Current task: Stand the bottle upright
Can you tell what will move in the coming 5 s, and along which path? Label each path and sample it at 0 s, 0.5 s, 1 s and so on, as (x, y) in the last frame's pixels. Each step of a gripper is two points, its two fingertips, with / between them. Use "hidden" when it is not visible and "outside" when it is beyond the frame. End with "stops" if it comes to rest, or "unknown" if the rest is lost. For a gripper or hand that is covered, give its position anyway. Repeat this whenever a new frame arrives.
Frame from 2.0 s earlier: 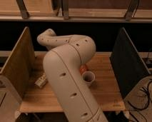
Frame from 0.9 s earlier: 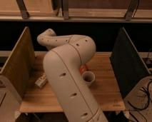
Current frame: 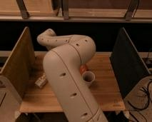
white labeled bottle: (44, 78) (44, 78) (44, 78) (44, 78) (44, 78) (44, 78) (44, 78) (44, 78) (44, 78) (44, 78) (47, 77)
robot's right gripper: (56, 68)/(68, 59) (56, 65)/(70, 60) (58, 62)/(72, 62) (57, 62)/(71, 62) (50, 67)/(64, 66) (47, 69)/(62, 69) (46, 71)/(61, 70) (43, 73)/(57, 71) (43, 74)/(57, 73) (45, 74)/(58, 74) (49, 74)/(54, 74)

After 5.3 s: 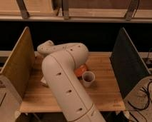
robot's right gripper: (54, 70)/(55, 70) (59, 60)/(60, 60) (55, 59)/(56, 59) (55, 58)/(56, 58) (56, 53)/(57, 53) (56, 53)/(57, 53) (56, 51)/(57, 50) (54, 47)/(55, 46) stops

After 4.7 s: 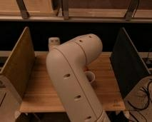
robot's right gripper: (54, 47)/(55, 46) (54, 47)/(55, 46) (54, 47)/(55, 46) (54, 47)/(55, 46) (54, 47)/(55, 46) (54, 47)/(55, 46) (50, 47)/(51, 46) stops

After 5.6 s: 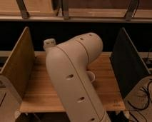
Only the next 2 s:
robot's right gripper: (49, 47)/(50, 47) (49, 47)/(50, 47) (47, 48)/(52, 46) (44, 50)/(54, 45) (44, 50)/(54, 45)

